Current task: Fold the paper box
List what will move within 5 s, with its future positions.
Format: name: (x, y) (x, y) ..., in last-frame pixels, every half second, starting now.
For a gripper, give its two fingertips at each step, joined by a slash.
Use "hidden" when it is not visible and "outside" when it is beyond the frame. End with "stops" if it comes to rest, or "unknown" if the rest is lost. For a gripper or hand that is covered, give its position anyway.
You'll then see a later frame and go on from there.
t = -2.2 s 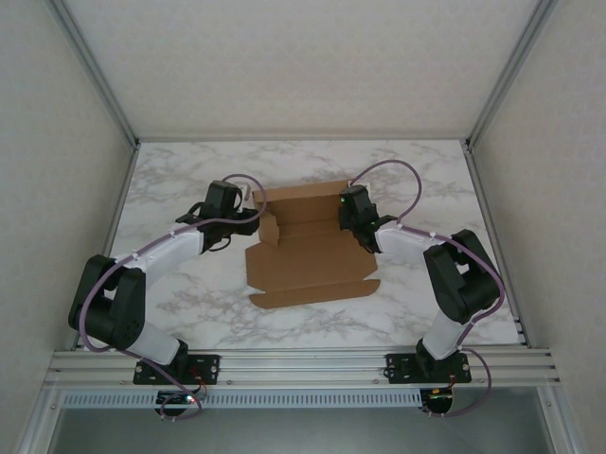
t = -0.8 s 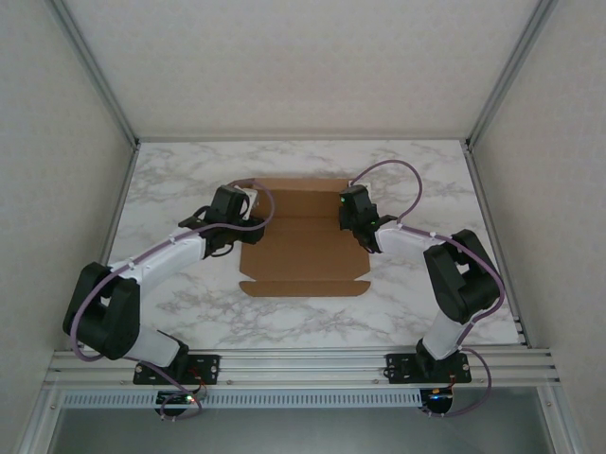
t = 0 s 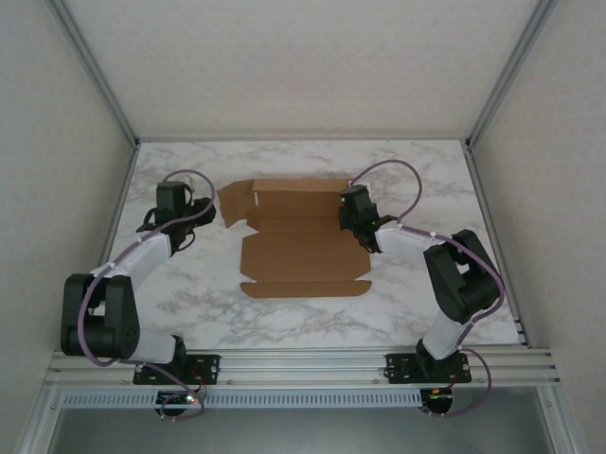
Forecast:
robot's left gripper: (197, 208)/(208, 205) (223, 211)/(235, 210) (203, 200)/(211, 199) (192, 196)/(200, 193) (225, 208)/(233, 207) (233, 205)/(243, 206) (245, 202)/(253, 206) (247, 202)/(259, 207) (250, 195)/(259, 199) (250, 191)/(252, 192) (249, 195)/(250, 195)

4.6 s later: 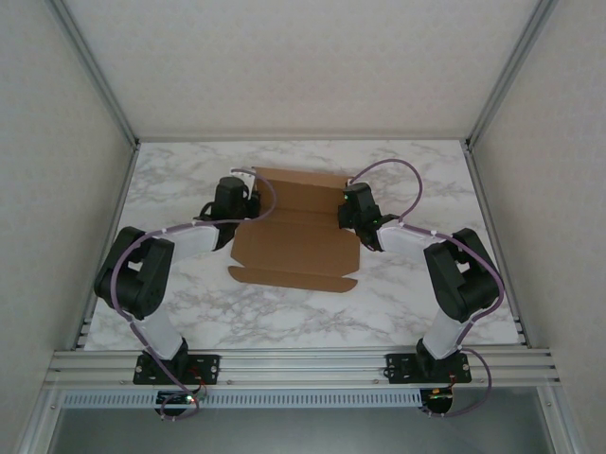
robot's left gripper: (250, 192)/(252, 192) (248, 195)/(250, 196) (246, 209)/(247, 209) (246, 208)/(248, 207) (245, 207)/(247, 207) (249, 203)/(251, 203) (257, 202)/(259, 202) (258, 202)/(260, 202) (258, 202)/(260, 202) (252, 210)/(266, 211) (238, 206)/(252, 204)
robot's right gripper: (349, 209)/(351, 209) (346, 213)/(348, 212) (346, 216)/(347, 216) (345, 215)/(347, 215) (343, 223)/(359, 222) (344, 196)/(348, 195) (286, 180)/(286, 180) (279, 194)/(279, 194) (292, 174)/(301, 173) (323, 170)/(334, 170) (331, 174)/(341, 175)

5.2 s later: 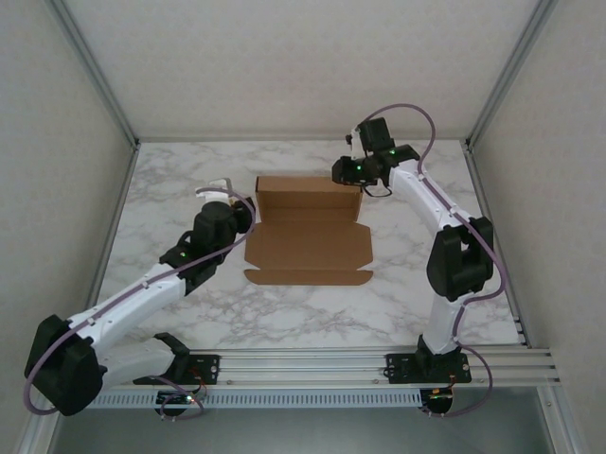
brown cardboard box: (308, 228) (308, 209) (304, 198) (285, 215) (287, 209) (288, 203) (290, 201) (292, 204) (295, 207) stops
robot's left gripper: (232, 200)/(246, 198) (223, 173)/(237, 170) (208, 157)/(223, 153) (206, 162)/(220, 158) (211, 172)/(224, 169) (214, 175)/(227, 172) (217, 183)/(229, 179) (215, 184)/(227, 180) (215, 184)/(227, 181) (214, 184)/(226, 180) (202, 183)/(219, 178)
robot's right gripper: (336, 176)/(345, 177) (341, 157)/(351, 159) (339, 220)/(348, 224) (326, 200)/(342, 201) (311, 185)/(327, 178) (316, 192)/(322, 189) (342, 229)/(351, 226) (340, 222)/(349, 219) (344, 220)/(346, 220) (346, 223)/(351, 221) (350, 195)/(373, 194)

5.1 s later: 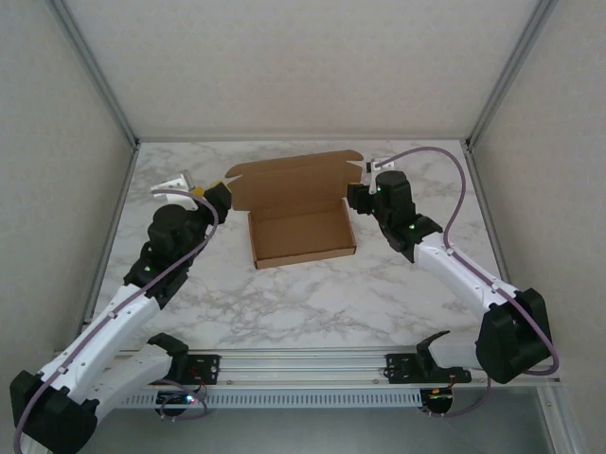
robot's left gripper: (200, 186)/(219, 181) (203, 189)/(224, 185) (201, 193)/(221, 189) (202, 191)/(221, 187) (177, 189)/(193, 176) (177, 176)/(186, 160) (219, 169)/(224, 157) (233, 189)/(239, 177) (244, 199)/(251, 189) (228, 195)/(237, 182) (198, 198)/(214, 190)
robot's right gripper: (353, 186)/(372, 184) (360, 174)/(380, 165) (357, 178)/(372, 163) (348, 175)/(357, 163) (343, 177)/(346, 172) (342, 175)/(343, 174) (340, 173)/(341, 173) (331, 176)/(334, 174) (329, 175)/(334, 175) (338, 180)/(344, 179) (344, 185)/(350, 183)

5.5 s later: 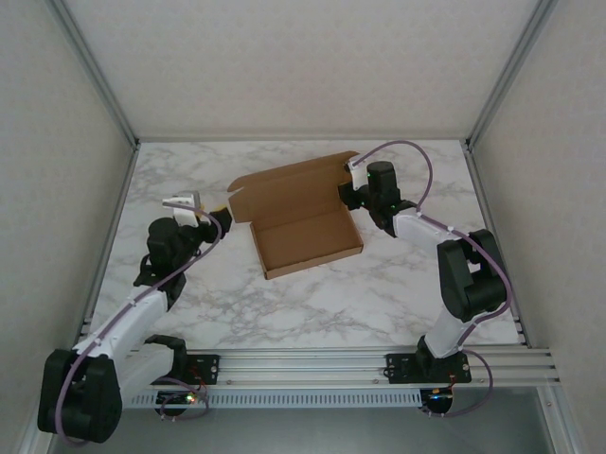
brown cardboard box: (299, 215) (298, 213) (296, 211) (294, 210) (292, 216) (290, 222) (291, 228) (293, 236) (294, 242) (294, 248) (294, 251)
robot's left gripper: (203, 205)/(225, 206) (222, 207)/(239, 212) (232, 195)/(237, 197) (239, 191)/(240, 191) (235, 198)/(237, 198) (236, 202)/(238, 202) (239, 208)/(241, 208) (241, 219)/(242, 219) (241, 229)/(241, 229) (241, 239)/(241, 239) (239, 242)/(240, 242)
robot's right gripper: (341, 186)/(347, 184) (341, 187)/(346, 184) (341, 187)/(345, 186) (338, 188)/(340, 188) (336, 200)/(337, 200) (337, 204)/(338, 204) (340, 209)/(340, 209) (342, 215)/(342, 215) (343, 218)/(343, 218) (343, 224)/(344, 224) (343, 228)/(343, 228)

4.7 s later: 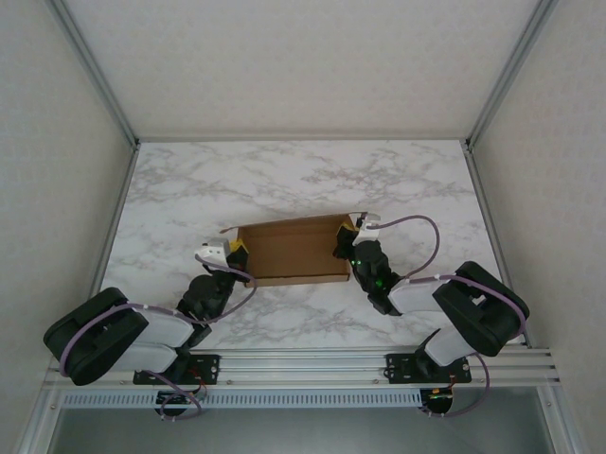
robot's left gripper: (240, 240)/(240, 240) (239, 243)/(239, 243) (236, 246)/(237, 246) (237, 250)/(237, 250) (237, 252)/(238, 252) (237, 253)/(237, 253) (234, 255)/(244, 255) (228, 257)/(240, 257) (214, 257)/(225, 252) (219, 209)/(237, 204) (247, 233)/(259, 230)
robot's right gripper: (343, 226)/(344, 226) (342, 230)/(343, 230) (341, 250)/(348, 250) (348, 249)/(361, 248) (364, 252)/(375, 250) (356, 228)/(367, 226) (313, 235)/(324, 234) (311, 244)/(323, 243) (314, 243)/(326, 241) (317, 245)/(329, 244) (323, 252)/(333, 251)

